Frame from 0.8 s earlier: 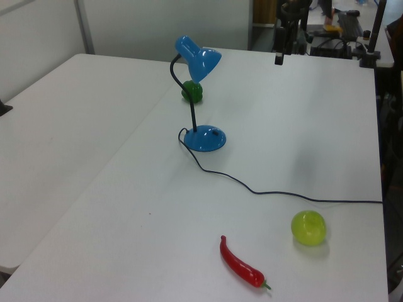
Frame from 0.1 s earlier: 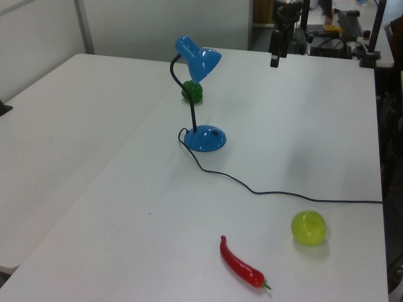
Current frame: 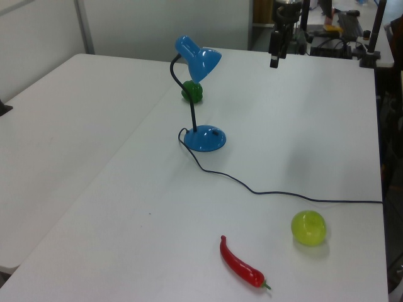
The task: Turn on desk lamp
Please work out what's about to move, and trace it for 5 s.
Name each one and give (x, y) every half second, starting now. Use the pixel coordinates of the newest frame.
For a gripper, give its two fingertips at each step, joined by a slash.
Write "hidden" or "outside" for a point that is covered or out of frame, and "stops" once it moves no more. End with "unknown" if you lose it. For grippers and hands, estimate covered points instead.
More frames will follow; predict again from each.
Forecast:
gripper: (282, 59)/(274, 67) (272, 65)/(272, 66) (264, 73)/(264, 73) (250, 88)/(250, 88) (233, 108)/(233, 108) (219, 118)/(219, 118) (215, 121)/(215, 121) (215, 130)/(215, 130) stops

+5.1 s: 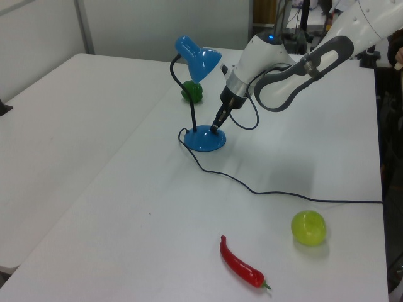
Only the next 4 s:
gripper: (213, 131)/(213, 131) (213, 131)/(213, 131) (213, 132)/(212, 132) (213, 131)/(213, 131) (231, 127)/(231, 128) (252, 115)/(248, 123) (278, 84)/(273, 94) (296, 54)/(286, 62) (288, 52)/(280, 60)

